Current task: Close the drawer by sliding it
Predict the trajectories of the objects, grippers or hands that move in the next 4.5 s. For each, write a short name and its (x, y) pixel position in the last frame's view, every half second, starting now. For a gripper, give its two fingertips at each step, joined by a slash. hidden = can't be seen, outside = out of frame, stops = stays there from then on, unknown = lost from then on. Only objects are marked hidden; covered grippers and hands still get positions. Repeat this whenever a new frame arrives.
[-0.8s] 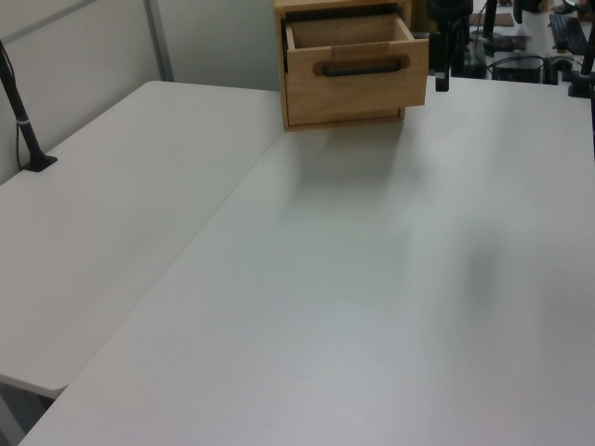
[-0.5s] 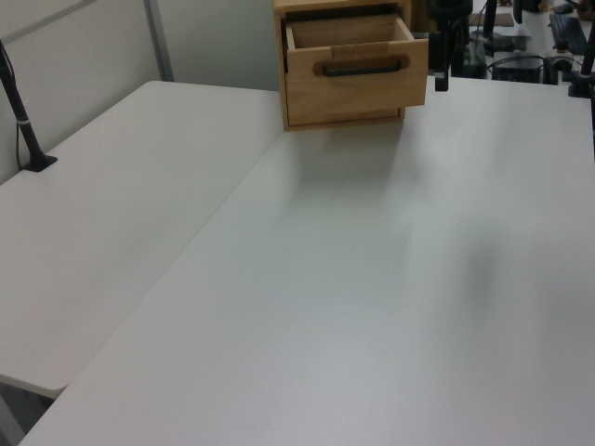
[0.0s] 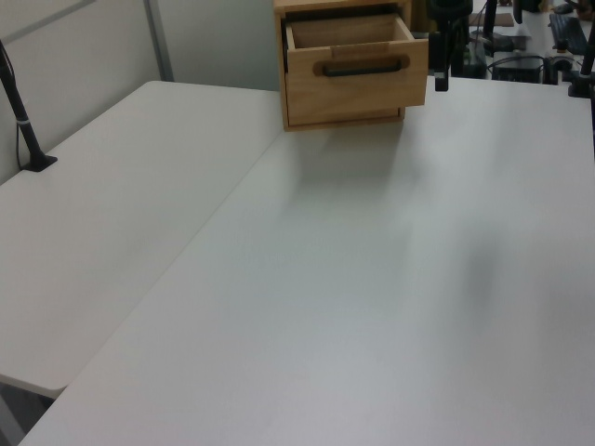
wooden drawer with black handle: (353, 61) (353, 61) (353, 61) (353, 61) (352, 58) (348, 46) (343, 33) (340, 27) stops
gripper: (457, 76)/(443, 93) (456, 82)/(444, 94) (436, 100)/(434, 102) (402, 107)/(401, 107) (377, 85)/(377, 85) (364, 73)/(364, 73) (362, 47)/(362, 47) (364, 38)/(364, 38) (364, 31)/(363, 30) (374, 65)/(370, 65)

